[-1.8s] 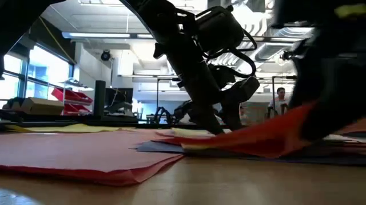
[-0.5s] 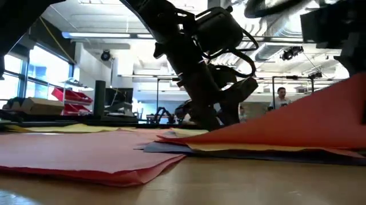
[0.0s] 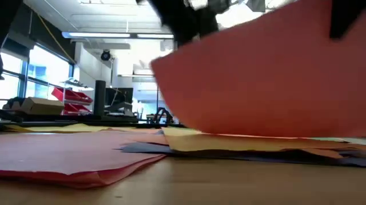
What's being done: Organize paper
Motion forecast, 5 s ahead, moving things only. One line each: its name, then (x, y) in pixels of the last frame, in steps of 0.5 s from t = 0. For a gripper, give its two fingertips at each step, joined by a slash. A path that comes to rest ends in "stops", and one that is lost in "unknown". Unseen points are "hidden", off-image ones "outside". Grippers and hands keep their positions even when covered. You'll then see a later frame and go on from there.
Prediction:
pink paper sheet: (272, 77) (282, 72) (292, 68) (305, 77) (318, 124) (320, 136) stops
stack of multicolored paper: (252, 146) (252, 146) (252, 146) (246, 142) (224, 136) (220, 135) (224, 135) (229, 135) (231, 136) (233, 136) (236, 136)
pink paper sheet: (73, 150) (73, 150) (73, 150) (75, 150) (81, 149) (81, 149) (83, 150) (86, 151) (88, 151) (90, 151) (94, 151)
stack of pink paper: (75, 159) (75, 159) (75, 159) (77, 159) (82, 157) (83, 157) (85, 158) (89, 159) (90, 160) (92, 160) (97, 160)
left gripper: (197, 85)/(216, 83) (209, 105)/(227, 103) (221, 125)/(238, 123) (228, 140)/(242, 139) (222, 124)/(234, 122) (211, 100)/(222, 98) (210, 111)/(222, 111) (213, 132)/(225, 134) (214, 137)/(227, 138) (216, 137)/(228, 138) (219, 137)/(231, 139)
right gripper: (336, 37)/(337, 28) (325, 26)/(329, 19) (314, 15)/(321, 10) (304, 8)/(315, 2) (312, 28)/(319, 22) (326, 67)/(325, 61) (338, 104)/(328, 96) (348, 138)/(331, 129) (341, 142)/(328, 133) (328, 136)/(320, 128) (312, 134)/(311, 129)

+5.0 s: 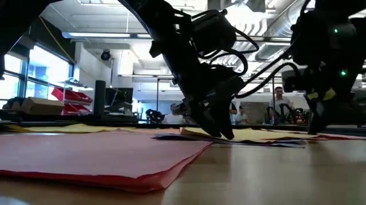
pink paper sheet: (323, 135) (323, 135) (323, 135) (320, 133) (320, 132) (320, 125) (321, 135) (323, 144) (324, 147) (330, 146) (337, 146)
right gripper: (312, 134)/(311, 129) (300, 111)/(298, 108) (303, 132)/(297, 125) (294, 134)/(289, 128) (295, 134)/(292, 128) (289, 110)/(288, 106) outside outside outside outside outside

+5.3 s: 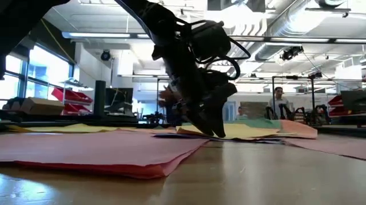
pink paper sheet: (337, 145) (344, 144) (347, 143) stops
stack of multicolored paper: (240, 132) (240, 132) (240, 132) (235, 133) (229, 134) stops
pink paper sheet: (93, 147) (93, 147) (92, 147) (90, 147) (87, 147) (87, 147) (87, 147) (87, 147) (87, 147) (89, 105) (80, 80)
stack of pink paper: (95, 154) (95, 154) (95, 154) (92, 154) (89, 155) (89, 155) (89, 155) (89, 155) (89, 155) (94, 122) (83, 100)
left gripper: (212, 136)/(223, 137) (212, 136)/(223, 137) (211, 136)/(223, 137) (213, 124)/(224, 124) (214, 109)/(226, 108) (172, 58)/(179, 52) (101, 34)/(108, 31) (53, 95)/(61, 98) (39, 134)/(50, 134) (45, 135)/(57, 135) (46, 136)/(58, 136)
right gripper: outside outside outside outside outside (307, 89)/(274, 85) (273, 103)/(226, 88) (213, 132)/(197, 94) (188, 151)/(180, 102) (175, 138)/(164, 92) (136, 83)/(136, 41)

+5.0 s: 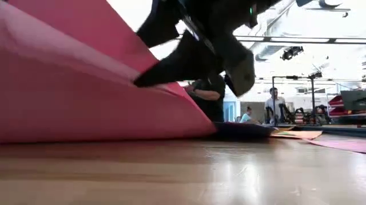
pink paper sheet: (80, 80) (71, 88) (71, 133) (72, 151) (73, 151) (70, 142) (71, 139) (71, 102) (73, 100) (79, 92) (87, 79)
stack of pink paper: (83, 100) (73, 159) (74, 160) (75, 160) (75, 160) (76, 160) (78, 160) (80, 159) (80, 159) (80, 160) (83, 159)
left gripper: (46, 136)/(58, 136) (46, 136)/(58, 136) (46, 136)/(58, 136) (47, 136)/(59, 136) (48, 136)/(60, 136) (48, 136)/(61, 136) (48, 136)/(61, 136) (48, 136)/(61, 136) (48, 136)/(61, 136) (49, 135)/(61, 134) (56, 119)/(68, 118)
right gripper: (136, 83)/(136, 41) (143, 88)/(133, 72) (156, 137)/(132, 114) (153, 145)/(125, 121) (139, 122)/(111, 104) (128, 140)/(103, 114) (124, 145)/(97, 117) (100, 107)/(96, 74) (104, 111)/(104, 87) (109, 94)/(113, 80) (110, 34)/(114, 24)

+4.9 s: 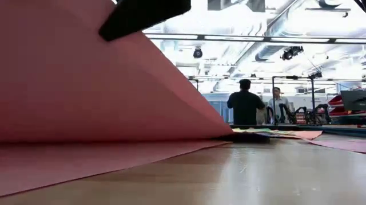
pink paper sheet: (86, 80) (92, 74) (88, 116) (82, 146) (81, 147) (81, 147) (81, 147) (84, 150) (88, 154) (90, 156) (97, 132)
stack of pink paper: (83, 158) (84, 160) (85, 160) (85, 160) (85, 160) (85, 160) (85, 160) (91, 163) (99, 167) (101, 168) (103, 146)
left gripper: (51, 128)/(64, 128) (74, 83)/(86, 80) (93, 48)/(104, 42) (94, 44)/(104, 38) outside outside outside outside outside outside outside
right gripper: (104, 36)/(109, 26) (135, 26)/(136, 15) outside outside outside outside (0, 122)/(0, 108) (0, 127)/(0, 112) (0, 133)/(0, 116) (0, 139)/(0, 122) (12, 156)/(15, 139)

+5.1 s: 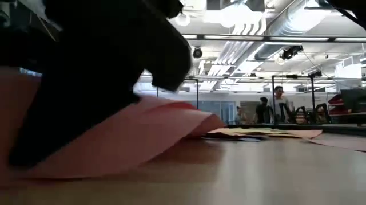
pink paper sheet: (100, 120) (94, 89) (103, 108) (100, 138) (94, 152) (94, 150) (94, 150) (94, 150) (96, 151) (97, 110) (116, 67)
stack of pink paper: (103, 135) (97, 102) (106, 169) (114, 169) stops
right gripper: (18, 162)/(23, 145) (17, 56)/(21, 46) (46, 61)/(45, 56) (109, 121)/(93, 117) (106, 167)/(95, 148) (110, 147)/(102, 132) (118, 184)/(114, 154) (127, 181)/(125, 151) (119, 171)/(117, 153) (114, 77)/(112, 67) outside

